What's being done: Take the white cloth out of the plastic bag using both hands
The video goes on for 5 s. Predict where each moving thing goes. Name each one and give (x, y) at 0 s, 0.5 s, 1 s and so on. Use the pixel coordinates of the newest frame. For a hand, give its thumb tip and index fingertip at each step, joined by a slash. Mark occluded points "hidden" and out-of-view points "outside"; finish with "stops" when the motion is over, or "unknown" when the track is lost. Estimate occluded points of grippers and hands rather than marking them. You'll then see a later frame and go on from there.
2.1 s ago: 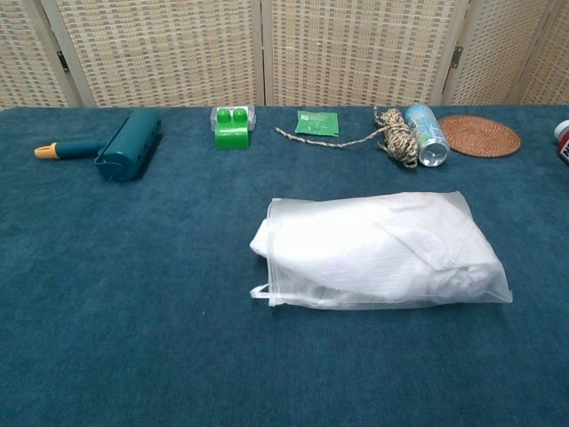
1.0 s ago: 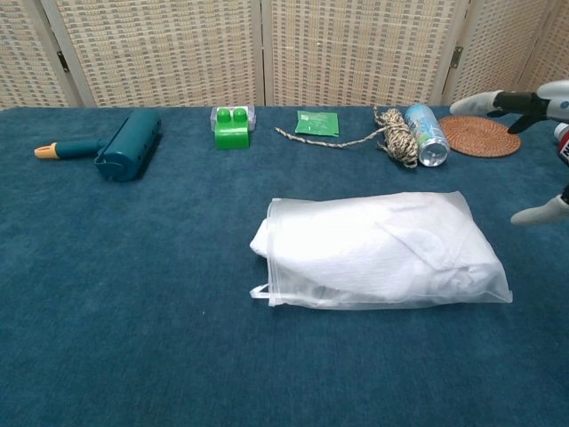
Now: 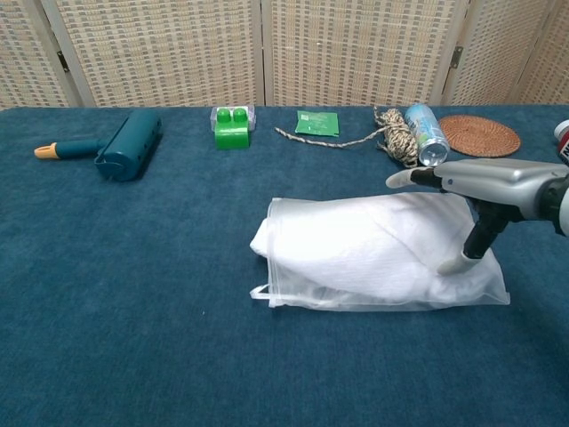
white cloth with straps: (374, 248) (368, 254) (365, 254) (364, 231) (356, 181) (347, 136) (330, 111) (311, 96) (293, 93) (289, 90) (279, 83)
translucent plastic bag: (381, 254) (374, 257) (369, 254) (368, 229) (362, 177) (353, 130) (337, 103) (319, 89) (301, 87) (298, 85) (289, 78)
left robot hand: outside outside outside outside outside outside outside (23, 91)/(28, 9) (46, 73)/(37, 0) (88, 77)/(76, 0) (108, 80)/(101, 0)
right robot hand: (439, 270)/(388, 183) (421, 276)/(371, 202) (409, 273)/(368, 211) (403, 244)/(377, 192) (403, 197)/(379, 142) (404, 157)/(381, 96) (394, 139)/(373, 68) (382, 127)/(363, 49) (366, 124)/(346, 46) (364, 122)/(345, 43) (355, 118)/(338, 36)

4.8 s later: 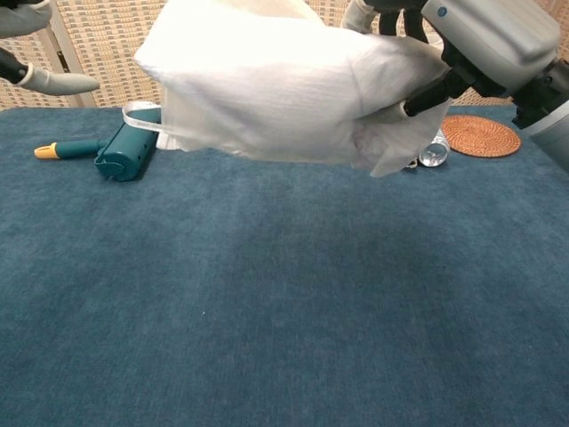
white cloth with straps: (284, 87) (271, 77) (260, 68) (257, 64) (255, 60) (254, 57) (255, 68) (255, 87) (255, 101) (239, 126) (148, 176)
translucent plastic bag: (293, 82) (282, 73) (270, 68) (264, 64) (259, 60) (257, 57) (259, 68) (264, 88) (280, 107) (292, 148) (216, 217)
left robot hand: (98, 85)/(89, 0) (124, 73)/(119, 0) (148, 71)/(142, 0) (157, 75)/(158, 0) (164, 58)/(171, 0) (163, 27)/(179, 0) (161, 17)/(184, 0) (158, 28)/(184, 13) (148, 40)/(181, 30) (126, 45)/(162, 40) (114, 53)/(147, 55)
right robot hand: (358, 120)/(341, 40) (349, 115)/(333, 31) (341, 109)/(324, 23) (336, 104)/(320, 18) (332, 102)/(317, 16) (331, 102)/(317, 17) (330, 111)/(313, 29) (336, 130)/(298, 16) (352, 146)/(304, 16) (370, 158)/(321, 40) (387, 176)/(332, 74)

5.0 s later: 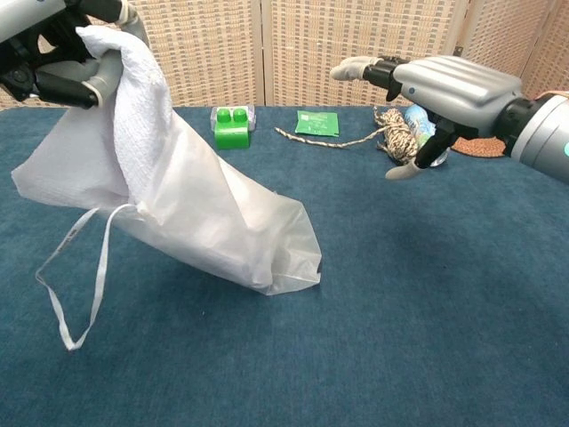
white cloth with straps: (148, 176) (144, 183) (142, 185) (142, 189) (140, 191) (142, 193) (148, 194) (165, 185) (175, 176) (153, 192) (131, 216)
translucent plastic bag: (216, 217) (213, 220) (212, 221) (211, 222) (210, 223) (213, 224) (218, 220) (242, 208) (289, 196) (351, 189) (389, 188)
left robot hand: (114, 53)/(147, 55) (105, 70)/(138, 72) (100, 75)/(132, 77) (99, 80)/(132, 83) (91, 84)/(124, 85) (88, 89)/(121, 90) (82, 93)/(115, 95) (68, 93)/(102, 93) (48, 92)/(82, 91) (30, 90)/(64, 89) (39, 111)/(73, 91)
right robot hand: (387, 176)/(332, 74) (372, 186)/(327, 107) (333, 203)/(286, 140) (300, 214)/(255, 157) (296, 226)/(252, 175) (291, 237)/(260, 192) (284, 234)/(267, 204) (301, 212)/(290, 194) (350, 194)/(337, 174) (415, 178)/(401, 156) (454, 178)/(429, 145)

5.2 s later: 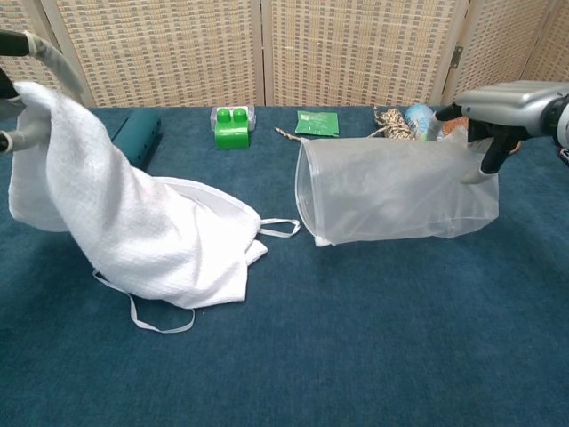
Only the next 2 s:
white cloth with straps: (132, 221) (120, 254) (114, 258) stops
left robot hand: (48, 126)/(82, 94) (27, 157)/(44, 25) outside outside outside
right robot hand: (461, 181)/(429, 142) (470, 169)/(422, 86) (515, 139)/(468, 43) (541, 124)/(500, 32) outside

